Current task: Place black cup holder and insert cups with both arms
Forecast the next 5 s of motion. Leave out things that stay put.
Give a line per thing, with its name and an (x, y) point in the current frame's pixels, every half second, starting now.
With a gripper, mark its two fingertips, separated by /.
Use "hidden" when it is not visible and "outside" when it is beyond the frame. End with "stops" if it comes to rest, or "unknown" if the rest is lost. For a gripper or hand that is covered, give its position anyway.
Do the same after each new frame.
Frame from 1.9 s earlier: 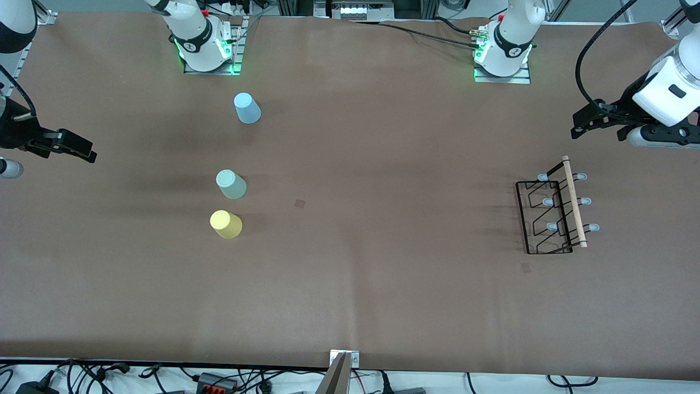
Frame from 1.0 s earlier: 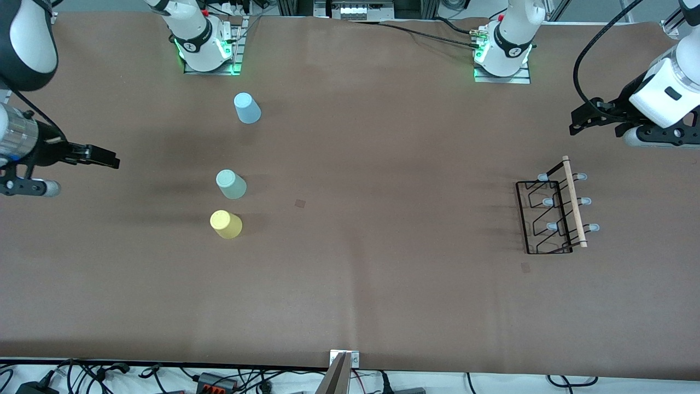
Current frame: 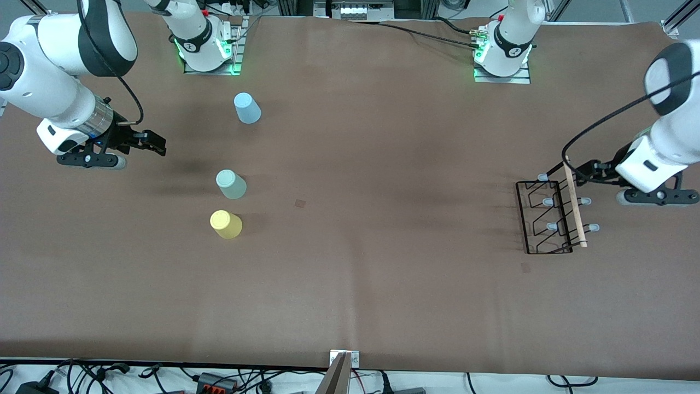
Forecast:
black wire cup holder with wooden handle: (556, 210) (556, 210) (556, 210) (555, 210) (558, 207) (525, 198) (443, 179) (374, 172) (351, 176) stops
pale green cup: (231, 184) (231, 184) (231, 184) (231, 184) (231, 184) (231, 184) (231, 184) (231, 184) (237, 179) (247, 168) (258, 157)
robot's left gripper: (580, 181)/(619, 182) (564, 194)/(599, 195) (564, 206)/(589, 207) (570, 209)/(576, 209) (573, 207)/(579, 207) (548, 197)/(555, 198) (448, 173)/(454, 174) (364, 164)/(370, 164) (346, 169)/(351, 169) (339, 170)/(357, 170) (372, 179)/(408, 178)
robot's right gripper: (129, 151)/(162, 153) (132, 154)/(165, 156) (154, 152)/(186, 159) (207, 168)/(234, 178) (207, 176)/(234, 183) (213, 173)/(240, 178) (214, 175)/(241, 179) (215, 178)/(242, 182) (218, 180)/(236, 183) (197, 167)/(217, 171) (225, 153)/(244, 160)

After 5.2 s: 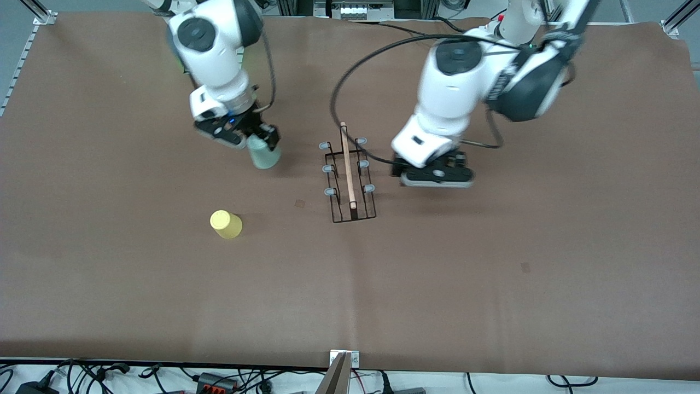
pale green cup: (262, 152) (310, 140) (321, 144) (328, 154) stops
robot's left gripper: (407, 182)/(445, 183) (494, 174)/(536, 183) (557, 170)/(597, 178) (571, 144)/(613, 149) (585, 132)/(629, 137) stops
robot's right gripper: (254, 140)/(273, 148) (304, 128)/(321, 137) (312, 130)/(329, 140) (298, 135)/(324, 147) (205, 178)/(236, 186) (171, 210)/(202, 214) (194, 218)/(223, 222) (211, 221)/(239, 223) (208, 224)/(236, 226) (213, 225)/(233, 226) (210, 218)/(231, 223)

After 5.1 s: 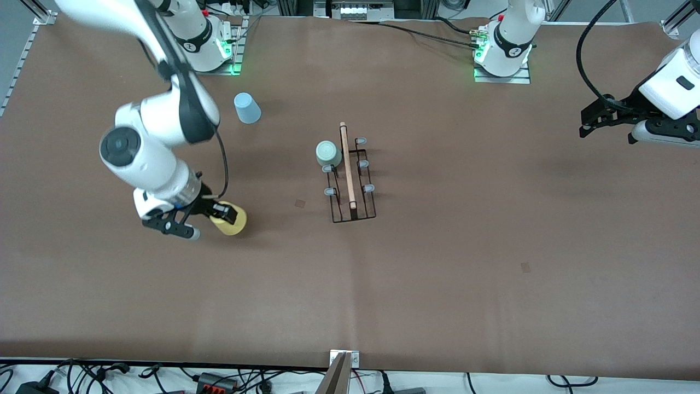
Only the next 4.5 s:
yellow cup: (229, 218) (304, 190) (328, 187) (329, 191) (334, 196) stops
robot's right gripper: (213, 215)/(233, 221) (293, 182)/(311, 193) (316, 180)/(334, 190) (315, 184)/(332, 194) (277, 186)/(303, 203) (134, 148)/(170, 161) (2, 133)/(45, 142) outside/(42, 132) (1, 128)/(47, 135) (2, 123)/(48, 129)

